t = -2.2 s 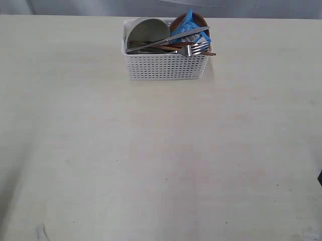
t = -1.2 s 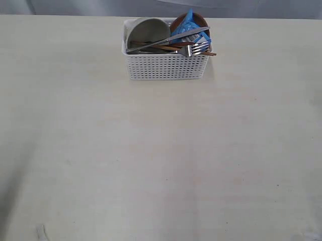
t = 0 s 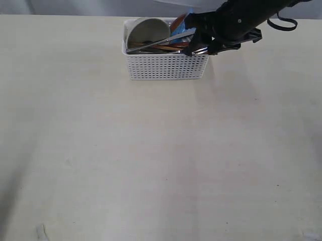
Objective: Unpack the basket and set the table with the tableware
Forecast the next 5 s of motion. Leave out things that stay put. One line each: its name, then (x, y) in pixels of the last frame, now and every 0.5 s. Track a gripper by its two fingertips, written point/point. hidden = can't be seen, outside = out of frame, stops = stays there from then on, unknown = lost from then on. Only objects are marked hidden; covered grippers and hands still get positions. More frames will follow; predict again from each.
silver fork: (177, 51) (179, 51) (179, 51) (179, 51) (178, 51) (177, 43) (176, 31) (192, 72) (206, 146) (186, 167) (141, 147)
robot's right gripper: (189, 50)/(208, 53) (197, 39)/(217, 40) (196, 49)/(214, 49) (193, 52)/(211, 54) (194, 51)/(211, 52) (202, 42)/(203, 42) (214, 17)/(214, 17) (234, 35)/(234, 34) (222, 103)/(222, 102) (193, 119)/(192, 116) (166, 110)/(166, 104)

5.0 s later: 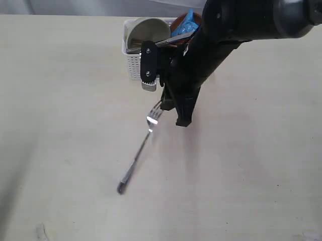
silver fork: (141, 147) (124, 148) (146, 170) (152, 163) (146, 157) (145, 156) (145, 156) (146, 156) (155, 151) (154, 134) (146, 109)
robot's right gripper: (166, 110)/(166, 104) (154, 111)/(154, 111) (175, 127)/(175, 126) (169, 111)/(169, 111) (172, 115)/(154, 97) (174, 105)/(185, 93) (126, 152)/(147, 151) (138, 155)/(159, 154) (152, 150)/(154, 150) (166, 127)/(168, 126) (145, 94)/(146, 92)

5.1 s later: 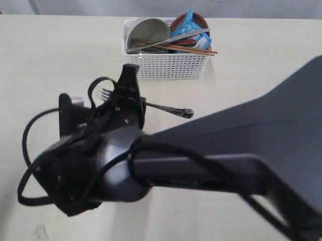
silver fork: (145, 103) (137, 115) (130, 127) (122, 138) (122, 138) (122, 139) (120, 140) (124, 141) (123, 150) (118, 157) (112, 161)
robot's right gripper: (141, 103)/(141, 100) (122, 118)/(122, 116) (120, 132)/(118, 127) (126, 152)/(122, 130) (107, 150)/(124, 135) (114, 154)/(123, 135) (119, 142)/(121, 141) (115, 130)/(118, 130) (117, 146)/(120, 146) (112, 151)/(114, 151) (102, 153)/(119, 154)

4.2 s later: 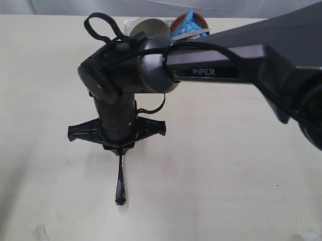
silver fork: (121, 155) (115, 159) (110, 162) stops
robot's right gripper: (118, 152)/(120, 152) (109, 151)/(111, 151) (98, 152)/(123, 152) (140, 46)/(165, 54) (191, 31)/(211, 40) (189, 30)/(206, 41) (197, 34)/(198, 34) (167, 25)/(179, 20) (168, 51)/(176, 32) (168, 51)/(175, 33) (168, 41)/(168, 41)

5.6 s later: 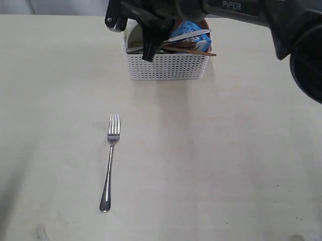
silver table knife: (169, 40) (169, 40) (168, 40) (166, 42) (163, 36) (162, 27) (132, 60) (88, 123) (83, 145) (89, 156) (86, 155)
robot's right gripper: (162, 36)/(165, 27) (162, 51)/(170, 34) (154, 51)/(162, 37) (160, 47)/(162, 44) (160, 42)/(161, 40) (156, 27)/(158, 25) (113, 75)/(113, 72) (79, 141)/(76, 139) (75, 160)/(72, 159) (86, 166)/(83, 165) (87, 159)/(84, 158)

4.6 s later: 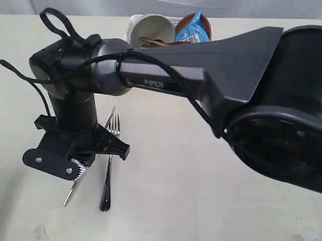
silver table knife: (90, 156) (85, 155) (81, 155) (84, 158) (86, 159) (86, 159) (86, 159) (86, 159) (89, 157) (92, 155) (95, 157)
robot's right gripper: (87, 164)/(84, 163) (87, 159)/(83, 158) (79, 161)/(76, 160) (90, 166)/(65, 157) (52, 145)/(57, 122) (59, 164)/(84, 161) (69, 166)/(92, 166) (72, 169)/(95, 168) (76, 168)/(83, 168) (89, 165)/(95, 164) (90, 167)/(96, 166)

